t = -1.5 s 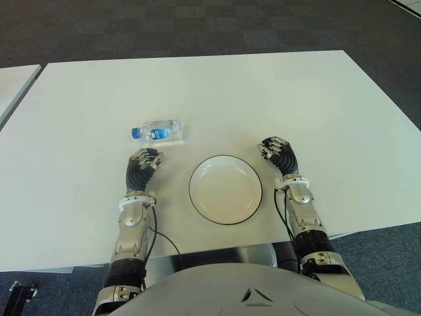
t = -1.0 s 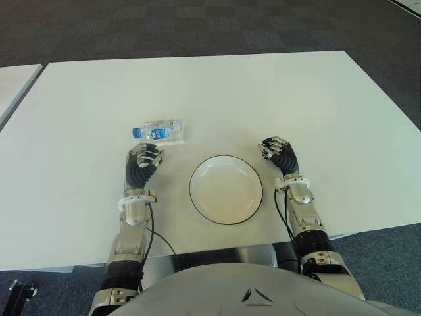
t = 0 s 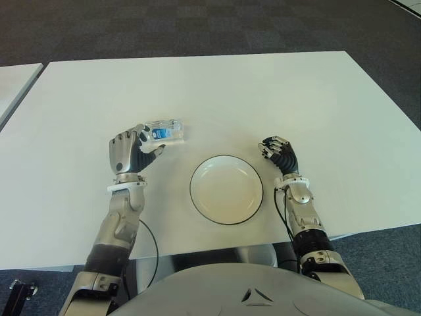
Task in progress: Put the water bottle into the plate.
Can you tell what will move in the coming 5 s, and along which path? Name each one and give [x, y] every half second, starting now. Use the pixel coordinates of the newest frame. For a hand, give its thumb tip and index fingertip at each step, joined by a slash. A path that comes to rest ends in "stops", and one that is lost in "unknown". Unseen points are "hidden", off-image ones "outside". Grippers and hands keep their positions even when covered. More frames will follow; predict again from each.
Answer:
clear water bottle with blue cap and label: [159, 131] [159, 131] [159, 131] [159, 131] [159, 131] [159, 131] [159, 130] [159, 129] [155, 128] [152, 127] [151, 127]
left robot hand: [164, 145]/[149, 128] [166, 142]/[149, 121] [168, 139]/[149, 114] [171, 139]/[152, 112] [174, 140]/[158, 112] [177, 142]/[164, 112] [178, 142]/[167, 111] [178, 142]/[168, 113] [172, 138]/[163, 113] [172, 136]/[157, 118] [171, 136]/[156, 118]

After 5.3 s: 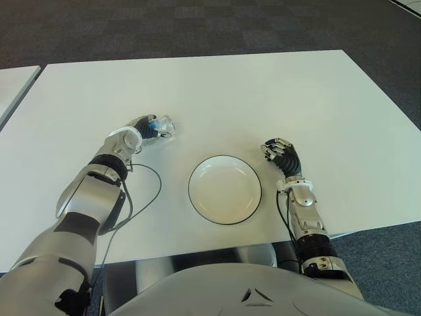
clear water bottle with blue cap and label: [151, 126] [148, 125] [144, 123] [143, 124] [151, 122] [162, 117] [173, 103] [188, 109] [202, 142] [217, 174] [221, 190]
left robot hand: [170, 135]/[156, 117] [167, 134]/[151, 117] [163, 133]/[145, 116] [162, 133]/[144, 117] [170, 133]/[154, 115] [180, 129]/[166, 108] [192, 115]/[180, 88] [204, 125]/[197, 93] [211, 160]/[215, 128] [218, 196]/[232, 164] [220, 214]/[239, 182]

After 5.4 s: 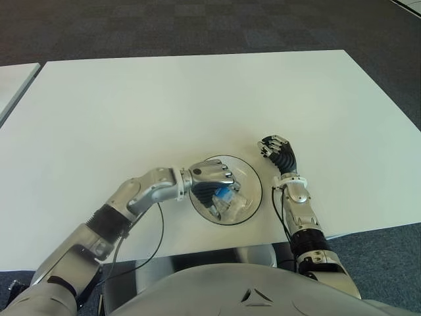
left robot hand: [220, 219]/[239, 188] [222, 208]/[241, 180] [218, 209]/[250, 180] [220, 209]/[251, 177] [232, 208]/[261, 171] [243, 206]/[270, 164] [250, 202]/[275, 158] [253, 195]/[273, 149] [241, 170]/[241, 122] [223, 146]/[205, 101] [186, 136]/[162, 106]

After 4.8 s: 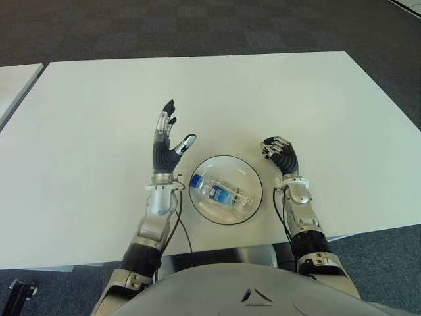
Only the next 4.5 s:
left robot hand: [195, 136]/[173, 101] [172, 138]/[147, 112] [165, 148]/[135, 123] [162, 151]/[141, 134] [162, 153]/[147, 141] [166, 153]/[153, 145] [169, 154]/[159, 148] [171, 154]/[161, 149] [172, 154]/[163, 149] [174, 155]/[165, 149]

